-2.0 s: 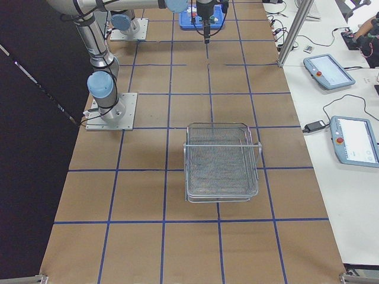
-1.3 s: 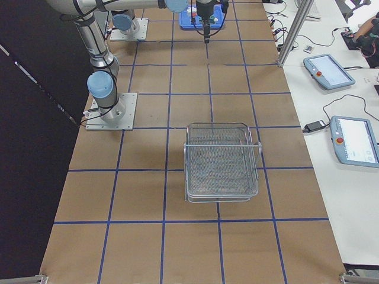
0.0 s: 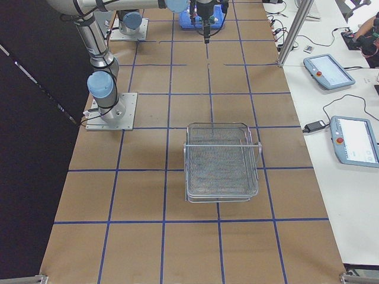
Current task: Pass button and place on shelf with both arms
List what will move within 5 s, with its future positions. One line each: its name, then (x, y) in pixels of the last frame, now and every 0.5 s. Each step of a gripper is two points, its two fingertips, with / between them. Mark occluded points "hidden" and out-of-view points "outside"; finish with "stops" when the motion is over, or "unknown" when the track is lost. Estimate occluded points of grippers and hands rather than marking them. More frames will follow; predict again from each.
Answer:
red push button: (194, 20) (194, 20) hidden hidden hidden hidden hidden hidden (186, 12) (187, 10) hidden
left gripper: (193, 22)/(193, 18) (193, 23)/(193, 20) outside outside outside outside outside outside (185, 12)/(188, 12) (186, 9)/(189, 9) (187, 8)/(191, 8)
right gripper: (207, 43)/(207, 40) (207, 43)/(207, 40) (207, 43)/(207, 40) (207, 43)/(207, 40) (208, 45)/(208, 41) (209, 48)/(209, 43) (206, 57)/(206, 52) (201, 65)/(203, 60) (199, 35)/(203, 32) (198, 24)/(201, 23) (196, 21)/(200, 20)

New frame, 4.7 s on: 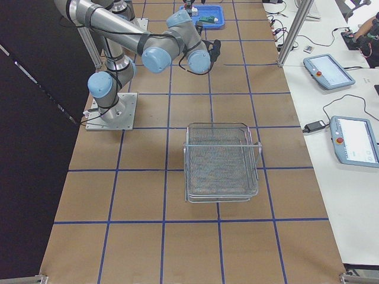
red push button: (188, 8) hidden hidden hidden hidden hidden hidden hidden hidden (205, 27) (217, 71)
left gripper: (187, 8)/(190, 8) (188, 8)/(192, 8) (189, 8)/(193, 8) (191, 8)/(194, 8) (191, 9)/(195, 9) (192, 9)/(195, 9) (192, 8)/(196, 8) (193, 8)/(197, 8) (193, 7)/(198, 7) (194, 4)/(198, 4) outside
right gripper: (197, 23)/(201, 22) (195, 19)/(199, 19) (193, 16)/(197, 15) (192, 12)/(196, 12) (192, 12)/(196, 11) (192, 11)/(196, 11) (193, 10)/(197, 10) (194, 9)/(197, 9) (195, 8)/(198, 8) (203, 28)/(207, 27) (215, 72)/(219, 70)

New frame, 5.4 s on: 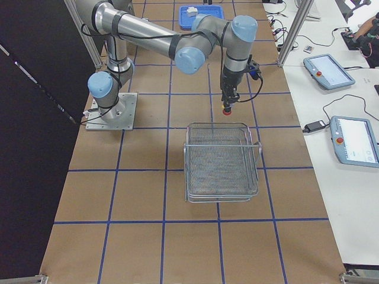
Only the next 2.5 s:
red push button: (227, 109) (224, 123) (222, 132) stops
right gripper: (226, 109)/(229, 107) (223, 122)/(226, 120) (222, 127)/(225, 123) (223, 110)/(229, 106) (220, 72)/(226, 68) (216, 53)/(221, 49)

